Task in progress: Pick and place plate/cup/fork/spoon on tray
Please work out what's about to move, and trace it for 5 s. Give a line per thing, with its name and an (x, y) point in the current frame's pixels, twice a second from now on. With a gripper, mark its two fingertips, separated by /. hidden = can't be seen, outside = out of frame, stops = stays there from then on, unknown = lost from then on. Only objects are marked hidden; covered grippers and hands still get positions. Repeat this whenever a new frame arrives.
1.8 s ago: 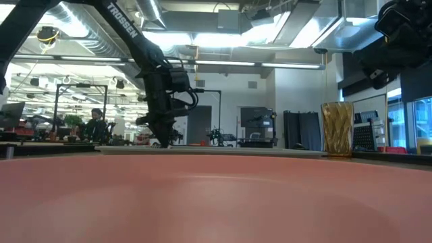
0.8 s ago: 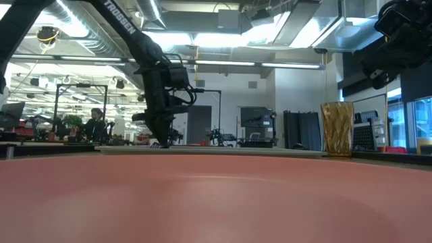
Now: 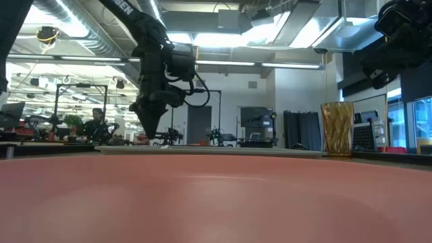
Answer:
robot's left gripper: (151, 138)/(151, 138) (146, 147)/(146, 147) (144, 151)/(144, 151) (144, 154)/(144, 154) (151, 118)/(151, 118) (154, 86)/(154, 86) (144, 60)/(144, 60) (127, 31)/(127, 31) (122, 25)/(122, 25) stops
robot's right gripper: (364, 61)/(363, 62) (364, 61)/(363, 62) (364, 62)/(363, 62) (364, 62)/(363, 62) (362, 54)/(361, 55) (360, 25)/(359, 25) (333, 10)/(333, 11) outside (293, 32)/(293, 34) (282, 100)/(285, 113) (260, 144)/(264, 155)

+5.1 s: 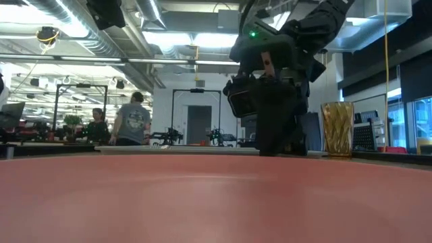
pink plate: (213, 205) (213, 205) (213, 205) (213, 205) (213, 205) (213, 203) (214, 180) (215, 140) (213, 109) (208, 121) (209, 135)
robot's left gripper: (123, 25)/(123, 25) (123, 25)/(123, 25) (123, 26)/(123, 26) (123, 26)/(123, 26) (123, 26)/(123, 26) (123, 26)/(123, 26) (123, 26)/(123, 26) (123, 26)/(123, 26) (126, 28)/(126, 28) (140, 39)/(140, 39) (146, 42)/(146, 42)
robot's right gripper: (260, 146)/(264, 157) (259, 149)/(263, 160) (253, 155)/(256, 165) (252, 155)/(255, 165) (241, 158)/(244, 169) (240, 163)/(241, 164) (222, 132)/(222, 132) (231, 103)/(231, 103) (227, 91)/(227, 91) (230, 105)/(230, 105) (229, 124)/(229, 124)

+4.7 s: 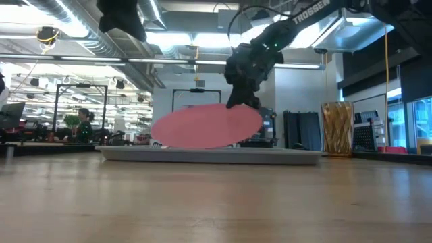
pink plate: (207, 126) (210, 141) (212, 144) (213, 146) stops
robot's right gripper: (228, 109)/(228, 109) (232, 133)/(232, 133) (236, 137)/(236, 137) (236, 142)/(238, 143) (236, 142)/(237, 143) (236, 142)/(238, 144) (234, 126)/(236, 128) (263, 100)/(266, 102) (286, 86)/(289, 86) (320, 97)/(323, 97) (325, 100)/(328, 100)

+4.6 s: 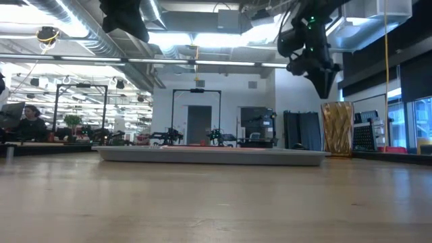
amber textured cup: (337, 130) (337, 130) (337, 130) (336, 129) (327, 119) (301, 104) (276, 109) (269, 123) (267, 126) stops
robot's right gripper: (323, 99)/(326, 99) (325, 101)/(328, 100) (323, 102)/(326, 102) (328, 110)/(331, 110) (320, 110)/(320, 110) (295, 81)/(295, 81) (268, 99)/(268, 99) (262, 110)/(262, 110) (262, 109)/(263, 110) (261, 107)/(262, 108) (257, 91)/(259, 93)

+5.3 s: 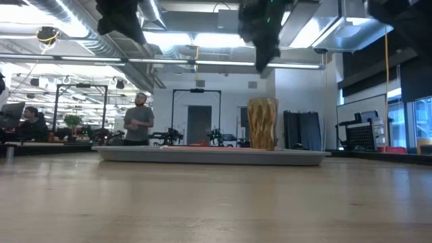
pink plate: (213, 148) (213, 148) (213, 148) (213, 148) (213, 149) (209, 149) (203, 150) (207, 151) (208, 151) (207, 151) (204, 151)
amber textured cup: (263, 126) (263, 126) (263, 126) (263, 126) (262, 126) (259, 125) (257, 125) (266, 124) (271, 124) (271, 124) (267, 124)
gray tray: (211, 155) (211, 155) (211, 155) (211, 155) (210, 155) (204, 156) (196, 157) (201, 159) (203, 161) (201, 161) (196, 160)
metal fork: (155, 150) (155, 150) (155, 150) (155, 150) (154, 150) (147, 150) (138, 150) (139, 151) (139, 151) (137, 151) (132, 151)
robot's left gripper: (145, 43)/(145, 43) (125, 74)/(125, 74) (129, 127)/(129, 127) (115, 149)/(115, 149) (108, 153)/(108, 153) (97, 157)/(97, 157) (77, 158)/(77, 158) (68, 159)/(68, 159) (57, 159)/(57, 159) (57, 157)/(57, 157) (56, 168)/(56, 168)
robot's right gripper: (258, 72)/(259, 74) (272, 73)/(272, 73) (278, 126)/(278, 126) (288, 151)/(288, 151) (290, 157)/(290, 157) (294, 163)/(294, 163) (306, 165)/(306, 165) (332, 177)/(332, 177) (337, 182)/(337, 182) (332, 181)/(332, 181) (336, 182)/(336, 182)

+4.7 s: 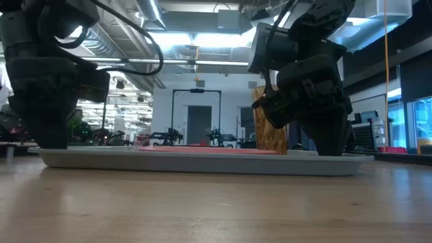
pink plate: (207, 151) (202, 151) (198, 151) (203, 151) (205, 151) (206, 152) (206, 152) (206, 152) (206, 152) (203, 152) (197, 152)
amber textured cup: (271, 124) (265, 124) (256, 124) (263, 124) (266, 123) (269, 123) (269, 123) (269, 123) (269, 123) (267, 123) (263, 123)
gray tray: (201, 161) (192, 160) (186, 160) (191, 160) (193, 161) (193, 162) (193, 162) (193, 162) (193, 162) (188, 162) (181, 161)
metal fork: (136, 151) (129, 151) (124, 151) (128, 151) (128, 151) (128, 152) (128, 152) (128, 152) (128, 152) (127, 152) (124, 152)
robot's left gripper: (59, 165)/(59, 165) (56, 166)/(56, 166) (63, 156)/(63, 156) (70, 156)/(70, 156) (82, 146)/(82, 146) (64, 152)/(64, 152) (76, 152)/(76, 152) (84, 151)/(84, 151) (91, 150)/(91, 150) (90, 156)/(90, 156) (97, 152)/(97, 152)
robot's right gripper: (333, 181)/(333, 181) (330, 176)/(330, 176) (320, 159)/(320, 160) (336, 169)/(336, 169) (341, 166)/(342, 166) (343, 166)/(343, 166) (341, 164)/(341, 164) (335, 161)/(335, 161) (337, 160)/(337, 160) (337, 160)/(337, 160) (333, 160)/(333, 160)

